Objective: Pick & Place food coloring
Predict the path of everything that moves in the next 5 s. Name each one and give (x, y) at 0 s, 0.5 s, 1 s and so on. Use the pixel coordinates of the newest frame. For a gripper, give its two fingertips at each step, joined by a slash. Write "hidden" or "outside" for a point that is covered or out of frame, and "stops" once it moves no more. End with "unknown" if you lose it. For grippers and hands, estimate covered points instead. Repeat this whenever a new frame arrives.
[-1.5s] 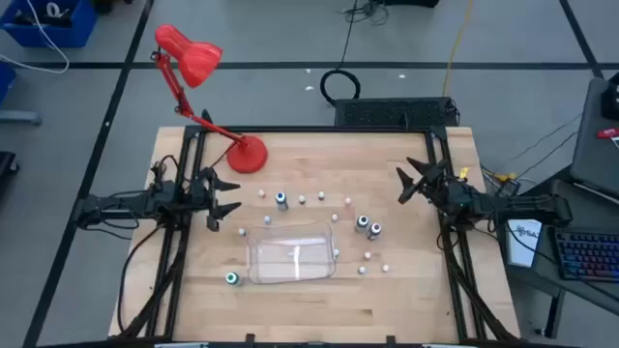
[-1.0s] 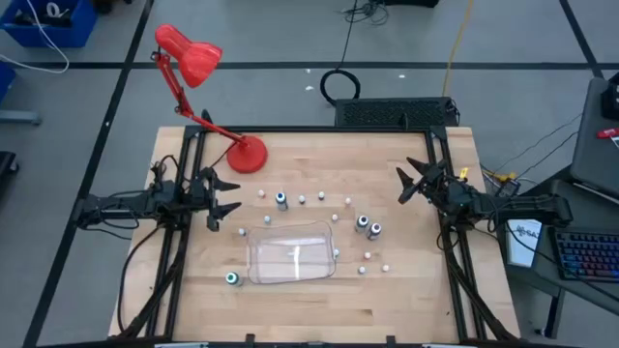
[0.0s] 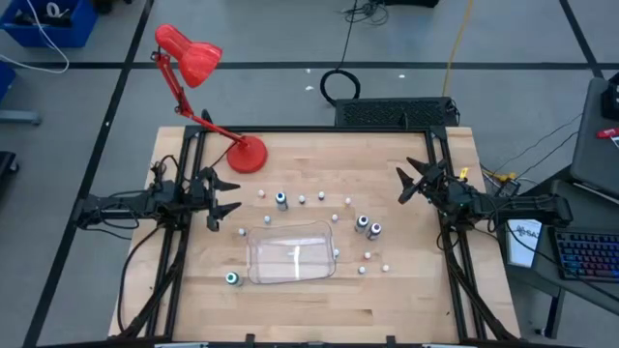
robot's right gripper: (395, 169)/(405, 162) (395, 169)/(405, 162) (395, 169)/(405, 162) (395, 169)/(405, 162) (395, 168)/(405, 161) (394, 167)/(399, 163) (392, 204)/(388, 192) (399, 248)/(408, 237) (387, 269)/(395, 257) (384, 273)/(392, 262) (382, 270)/(389, 259)

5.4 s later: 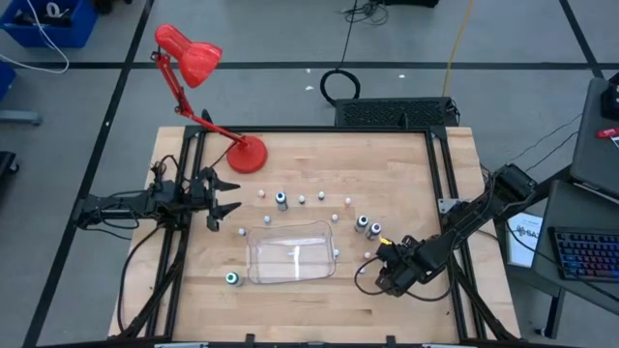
robot's right gripper: (382, 270)/(389, 259) (384, 268)/(388, 262) (381, 268)/(387, 260) (382, 267)/(386, 260) (379, 269)/(380, 266) (338, 252)/(338, 248) (301, 233)/(301, 229) (298, 249)/(297, 246) (294, 257)/(293, 254) (290, 260)/(289, 257) (288, 262)/(286, 252)

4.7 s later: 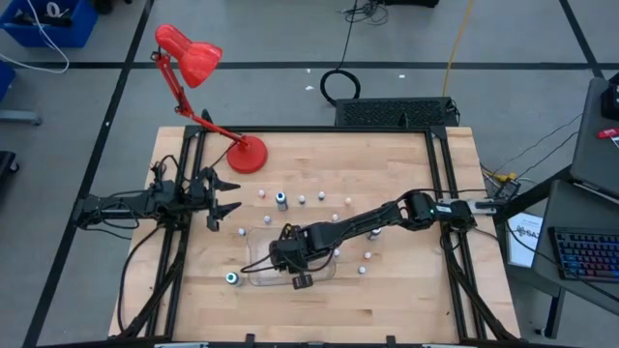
robot's right gripper: (290, 261)/(288, 255) (287, 258)/(285, 249) (319, 252)/(320, 241) (369, 261)/(371, 251) (366, 260)/(367, 250) (365, 258)/(367, 249) (364, 258)/(367, 249) (365, 258)/(367, 249) (365, 260)/(367, 251) stops

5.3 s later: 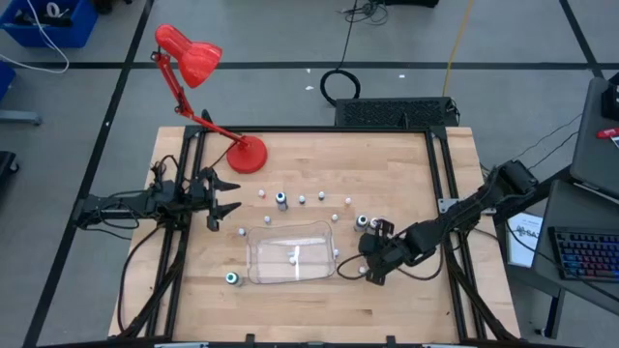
robot's right gripper: (361, 255)/(362, 251) (327, 241)/(327, 236) (292, 249)/(291, 245) (299, 251)/(299, 247) (302, 253)/(302, 249) (302, 254)/(301, 249) (300, 256)/(299, 247) (304, 252)/(303, 241) (368, 262)/(370, 250) (365, 267)/(366, 256) (362, 271)/(364, 261)

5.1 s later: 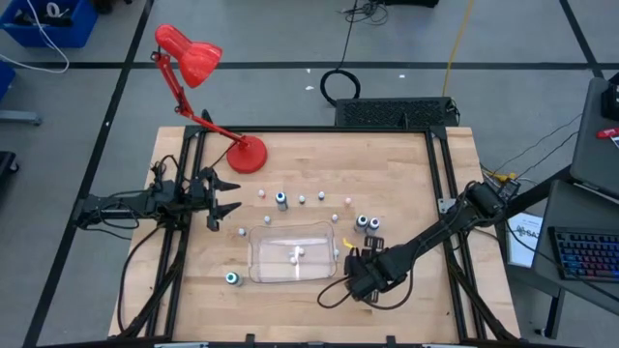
robot's right gripper: (362, 272)/(363, 261) (361, 273)/(362, 263) (361, 273)/(362, 263) (360, 272)/(362, 265) (358, 268)/(358, 266) (330, 259)/(330, 256) (304, 250)/(303, 247) (307, 254)/(307, 252) (306, 259)/(306, 257) (307, 260)/(306, 256) (307, 266)/(305, 254)

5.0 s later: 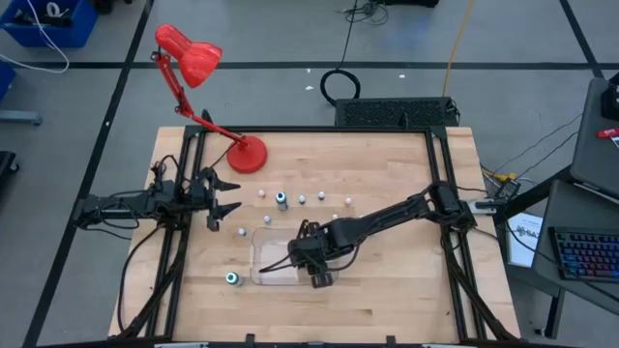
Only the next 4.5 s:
robot's right gripper: (307, 266)/(305, 254) (333, 246)/(333, 234) (348, 249)/(349, 239) (343, 250)/(343, 240) (339, 254)/(338, 243) (336, 257)/(335, 247) (333, 255)/(333, 245) (333, 254)/(333, 245) (333, 253)/(333, 245) (333, 252)/(333, 250)

